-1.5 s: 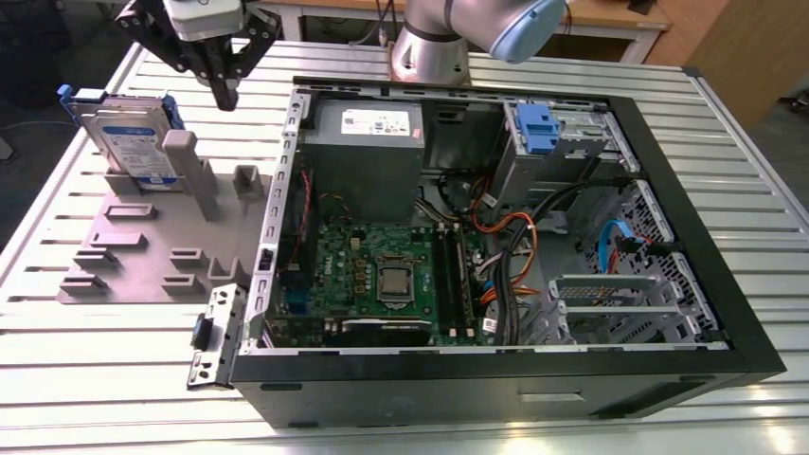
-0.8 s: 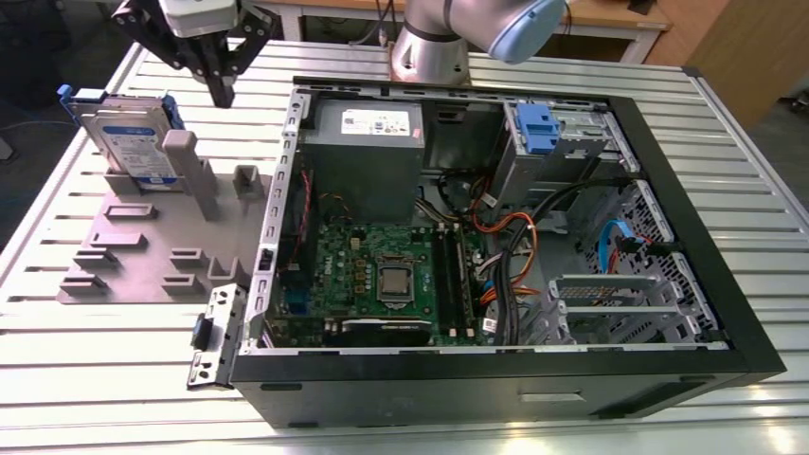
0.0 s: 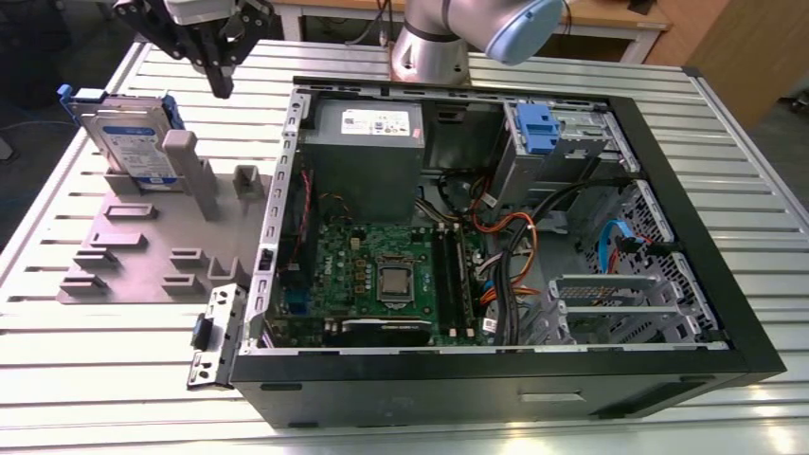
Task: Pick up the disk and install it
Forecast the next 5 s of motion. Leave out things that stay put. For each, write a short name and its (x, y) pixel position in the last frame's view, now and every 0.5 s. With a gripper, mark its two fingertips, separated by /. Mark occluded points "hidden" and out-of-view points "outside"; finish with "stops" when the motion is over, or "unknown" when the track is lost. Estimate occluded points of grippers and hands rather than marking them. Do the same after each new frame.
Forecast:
gripper: (229, 92)/(228, 92) (221, 91)/(220, 91) (219, 91)/(218, 91) (218, 91)/(218, 91) (218, 91)/(218, 91) (218, 91)/(217, 91) (218, 91)/(217, 91) (216, 92)/(215, 91) (212, 93)/(211, 93) stops

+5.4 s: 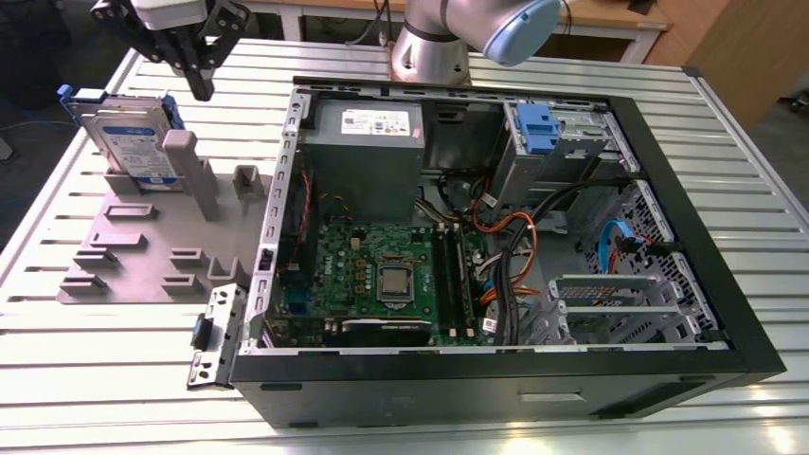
gripper: (209, 95)/(208, 95) (208, 95)/(208, 95) (208, 95)/(207, 95) (207, 95)/(206, 95) (205, 95)/(204, 95) (201, 95)/(201, 95) (197, 96)/(196, 95) (192, 96)/(191, 96) (181, 95)/(181, 95) stops

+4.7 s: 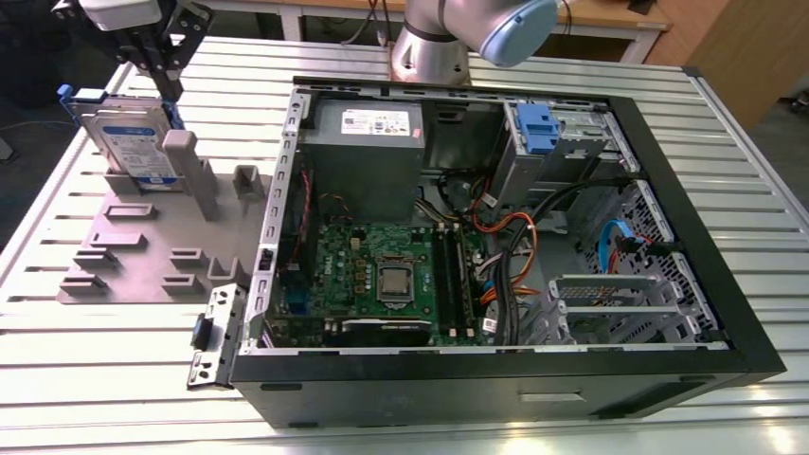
gripper: (178, 95)/(177, 95) (177, 95)/(176, 95) (176, 95)/(176, 95) (176, 95)/(175, 95) (176, 95)/(175, 95) (172, 95)/(171, 95) (170, 93)/(169, 93) (171, 88)/(170, 88) (169, 87)/(168, 87) (162, 86)/(162, 86) (160, 86)/(160, 86)

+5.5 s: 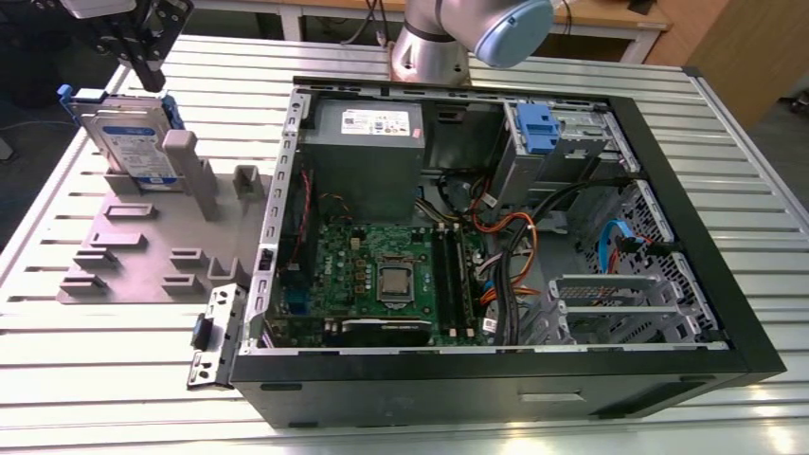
gripper: (160, 86)/(159, 86) (160, 86)/(159, 86) (160, 86)/(159, 86) (158, 85)/(157, 85) (146, 78)/(146, 78) (127, 76)/(126, 76) (105, 76)/(105, 76) (86, 74)/(85, 74) stops

